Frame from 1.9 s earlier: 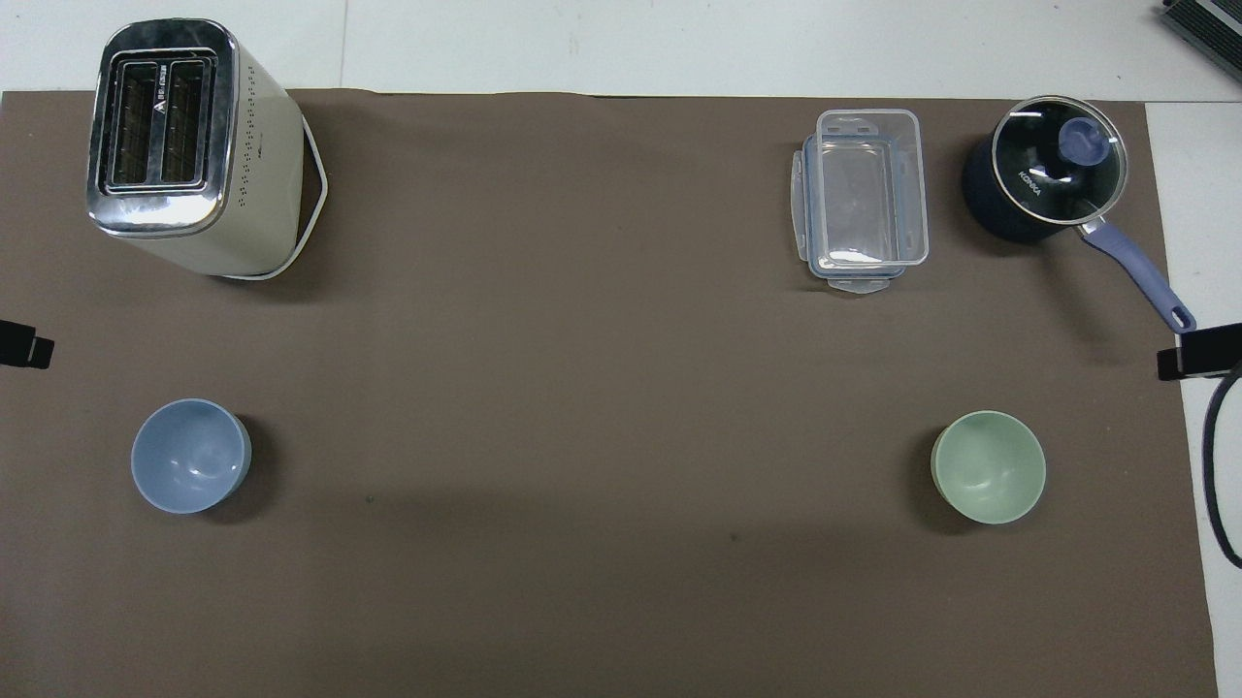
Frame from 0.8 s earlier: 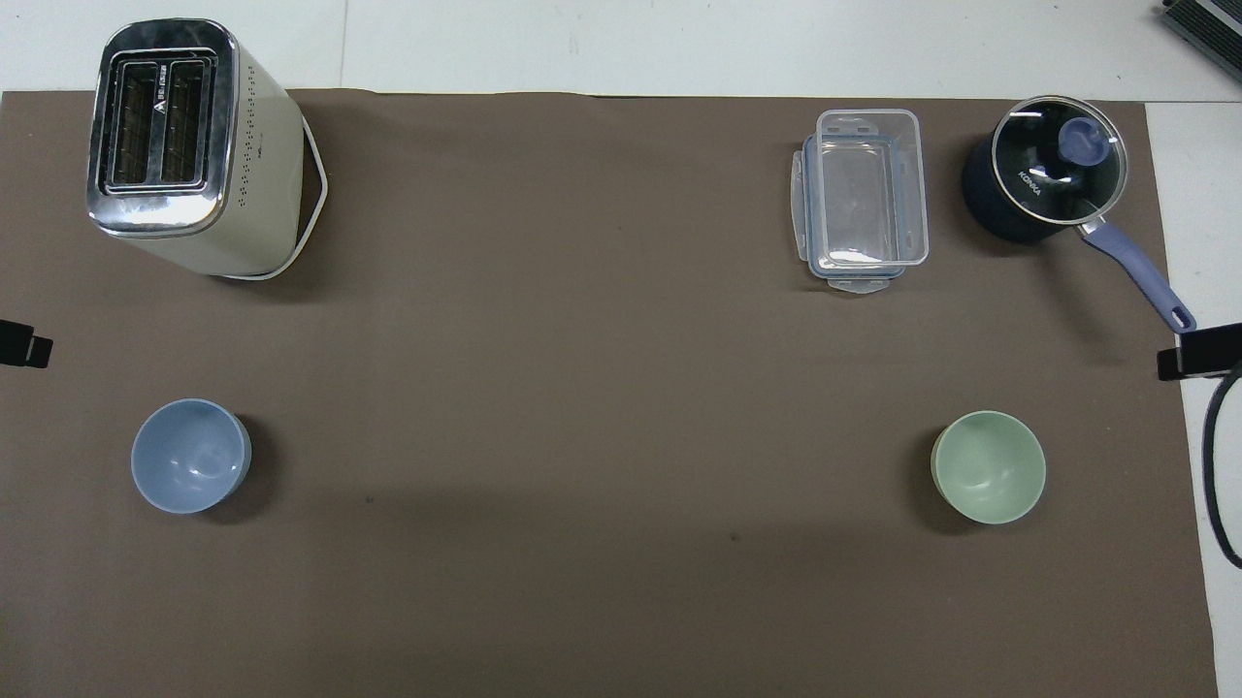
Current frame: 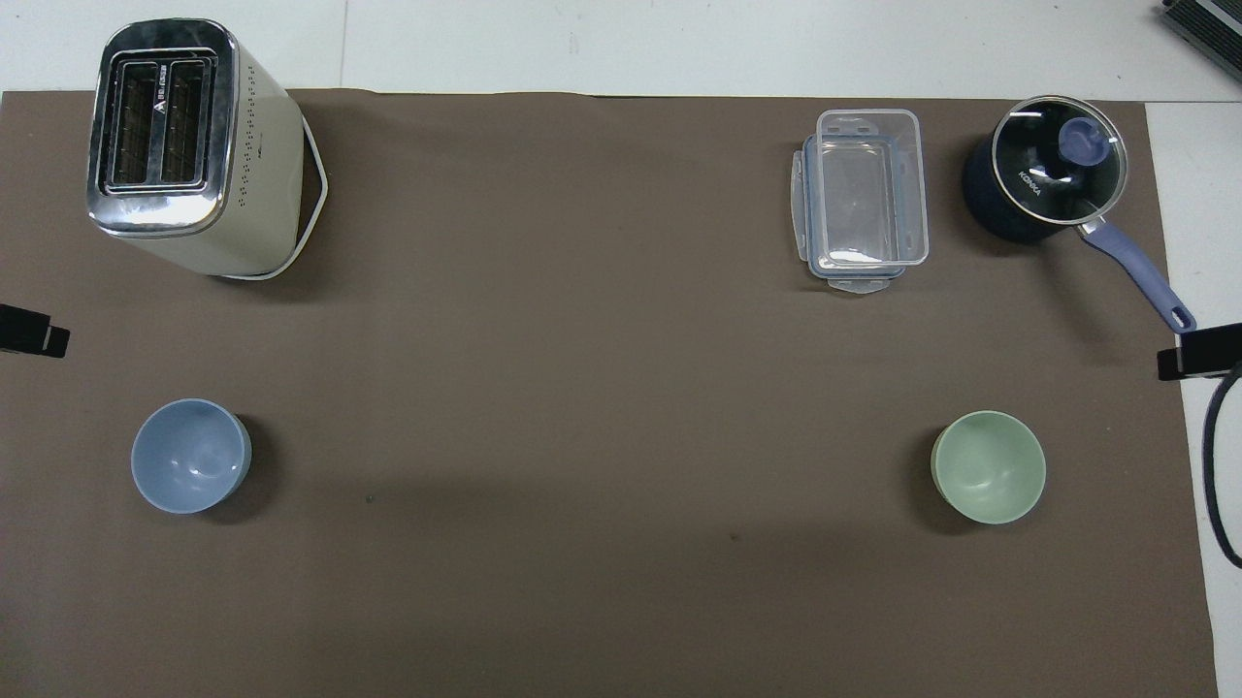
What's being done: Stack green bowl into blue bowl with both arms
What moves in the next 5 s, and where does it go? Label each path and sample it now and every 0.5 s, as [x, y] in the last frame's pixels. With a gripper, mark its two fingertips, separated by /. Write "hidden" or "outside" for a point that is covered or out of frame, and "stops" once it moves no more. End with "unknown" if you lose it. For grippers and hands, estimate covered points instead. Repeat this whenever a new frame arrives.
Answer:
blue bowl: [190, 456] [190, 456] [190, 456] [190, 456] [190, 456] [190, 456] [190, 456] [190, 456] [190, 456] [203, 465] [251, 456]
robot's left gripper: [43, 338]/outside [46, 340]/outside [44, 341]/outside [47, 347]/outside [58, 366]/outside [62, 391]/outside [100, 438]/[42, 429] [131, 449]/[90, 446] [140, 457]/[126, 456] [155, 457]/[152, 456] [179, 441]/[177, 440]

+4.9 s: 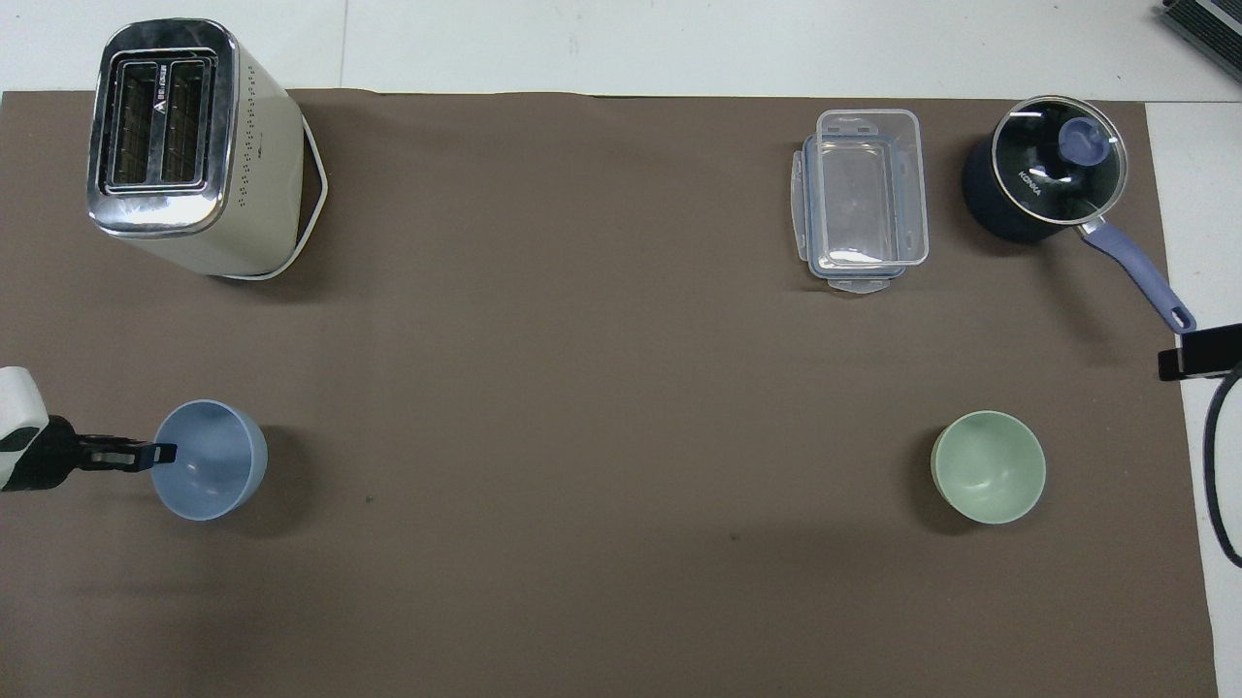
blue bowl: [210, 459] [378, 446] [535, 437] [632, 435] [644, 423] stops
robot's left gripper: [161, 449]/[159, 448] [298, 427]/[296, 427] [493, 433]/[491, 432] [588, 431]/[585, 431] [605, 416]/[567, 420] [554, 390]/[485, 397] [423, 371]/[349, 372] [249, 352]/[165, 345] [56, 320]/outside [49, 307]/outside [53, 306]/outside
robot's right gripper: outside/[1169, 365] outside/[1170, 366] outside/[1170, 367] outside/[1170, 367] outside/[1170, 367] outside/[1160, 376] outside/[1142, 385] [1145, 400]/[1062, 408] [1088, 448]/[1021, 460] [1071, 457]/[1006, 468] [1046, 461]/[1007, 467]

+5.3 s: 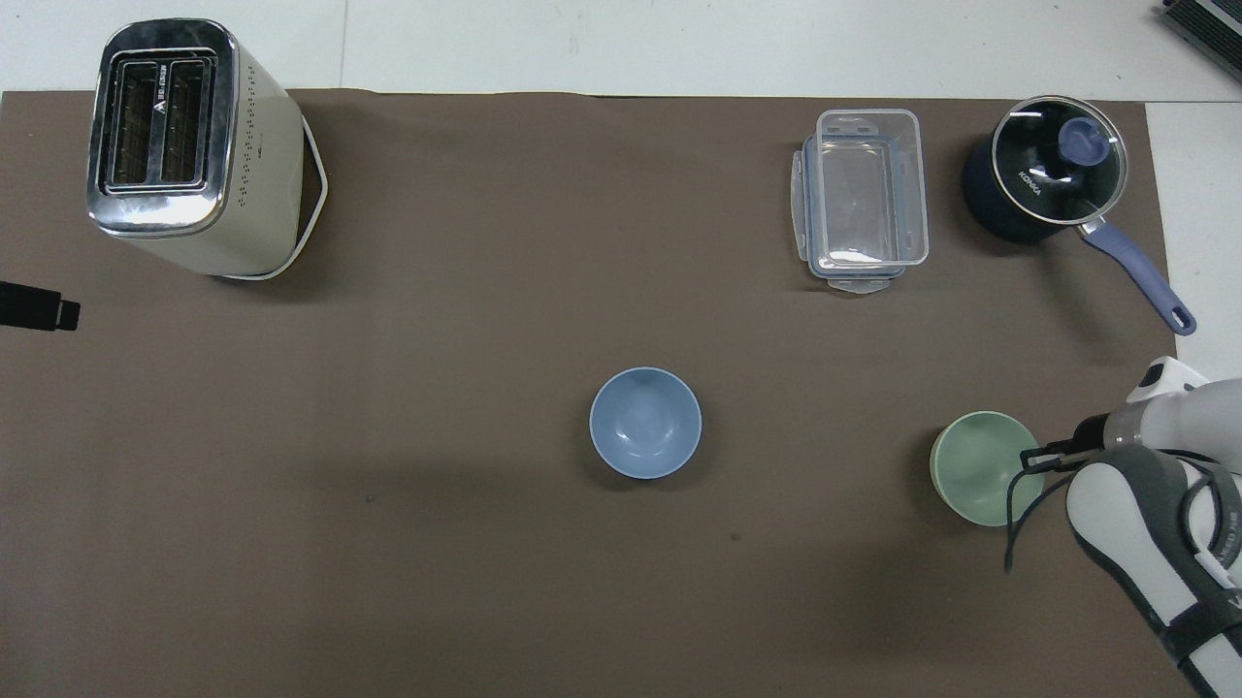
green bowl: [988, 467] [1018, 441] [938, 407] [754, 393] [667, 396] [649, 412] [642, 416] stops
robot's right gripper: [1030, 460]/[1025, 460] [1065, 429]/[1062, 430] [986, 398]/[983, 398] [802, 389]/[798, 389] [717, 403]/[713, 403] [705, 416]/[701, 416] [695, 422]/[691, 422] stops

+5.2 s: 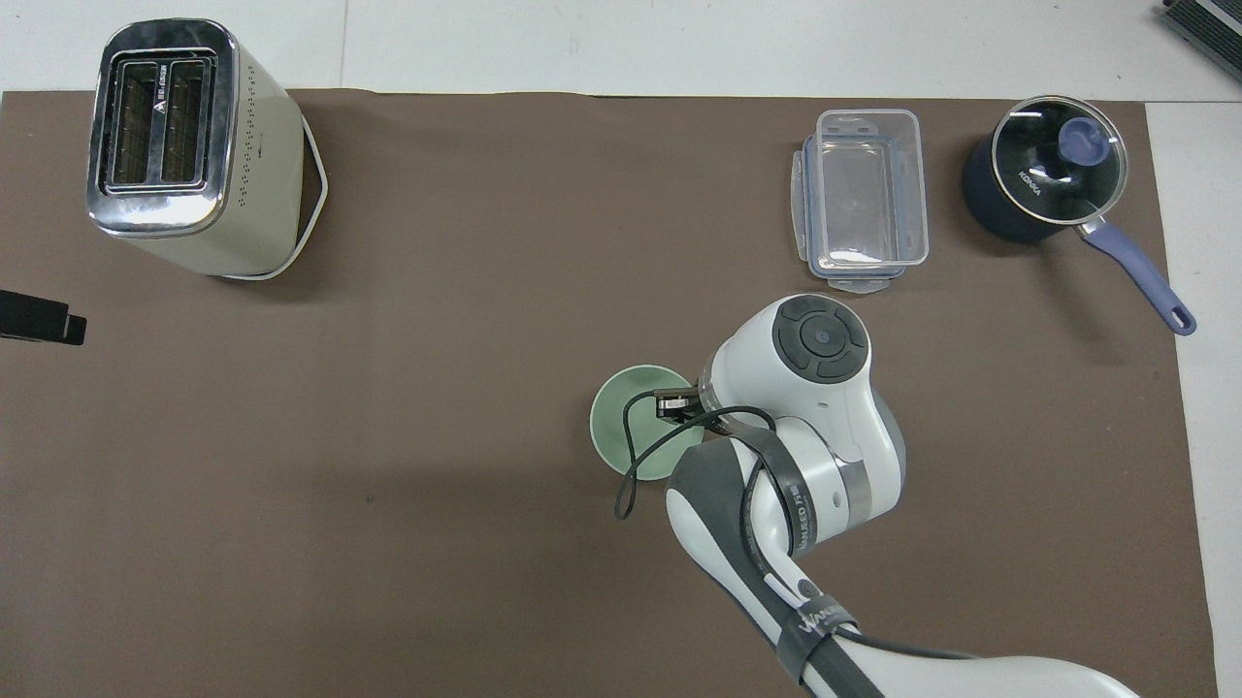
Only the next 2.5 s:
robot's right gripper: [702, 422]/[687, 422] [740, 409]/[668, 408] [876, 359]/[794, 354] [1065, 378]/[973, 372] [1221, 402]/[1125, 388] outside

